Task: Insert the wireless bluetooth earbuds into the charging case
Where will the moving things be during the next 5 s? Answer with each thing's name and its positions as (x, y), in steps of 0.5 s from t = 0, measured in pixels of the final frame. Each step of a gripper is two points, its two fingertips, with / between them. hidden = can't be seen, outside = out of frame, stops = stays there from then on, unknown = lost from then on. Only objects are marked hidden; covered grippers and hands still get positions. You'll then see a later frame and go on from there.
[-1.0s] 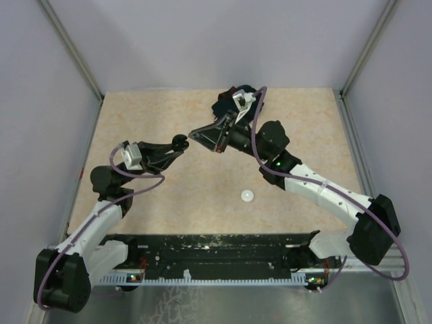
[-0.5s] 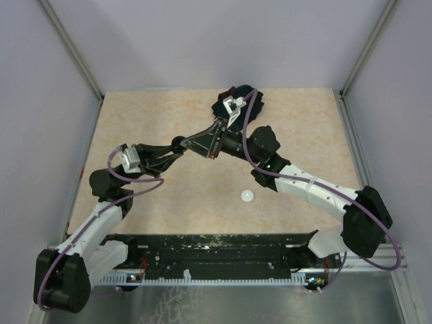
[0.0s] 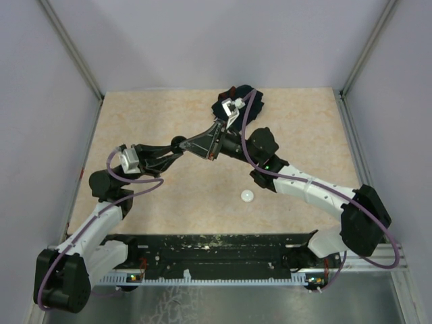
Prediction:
black round charging case: (178, 144) (178, 144) (178, 144) (178, 144) (178, 145) (179, 146) (180, 145) (181, 145) (184, 149) (187, 153) (189, 151)
robot's left gripper: (179, 146)/(182, 151) (179, 146)/(182, 151) (180, 147)/(182, 152) (179, 147)/(182, 152) (180, 148)/(182, 153) (180, 148)/(182, 153) (180, 148)/(182, 153) (180, 148)/(182, 153) (184, 152)/(186, 157) stops
robot's right gripper: (180, 144)/(181, 143) (180, 144)/(181, 143) (180, 143)/(181, 142) (179, 144)/(180, 144) (181, 146)/(182, 145) (183, 145)/(185, 144) (184, 145)/(187, 143) (192, 137)/(198, 134) (189, 143)/(194, 133) (184, 157)/(185, 148) (190, 157)/(192, 145)

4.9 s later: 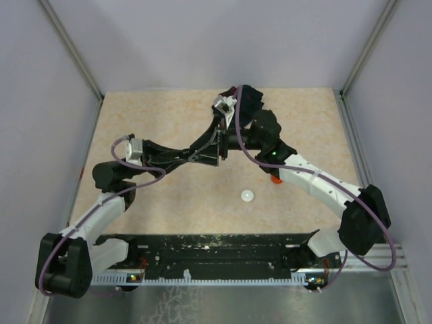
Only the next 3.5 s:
black round charging case: (188, 155) (192, 140) (213, 170) (228, 186) (234, 189) stops
robot's left gripper: (186, 152)/(187, 157) (191, 142)/(192, 145) (212, 173)/(213, 173) (228, 193)/(230, 193) (227, 190)/(238, 190) (189, 174)/(209, 175) (147, 167)/(169, 167) (140, 171)/(163, 172)
robot's right gripper: (188, 159)/(189, 148) (211, 148)/(224, 136) (244, 166)/(262, 159) (254, 179)/(271, 174) (262, 182)/(283, 179) (274, 182)/(298, 182) (289, 177)/(313, 178) (291, 175)/(316, 177)

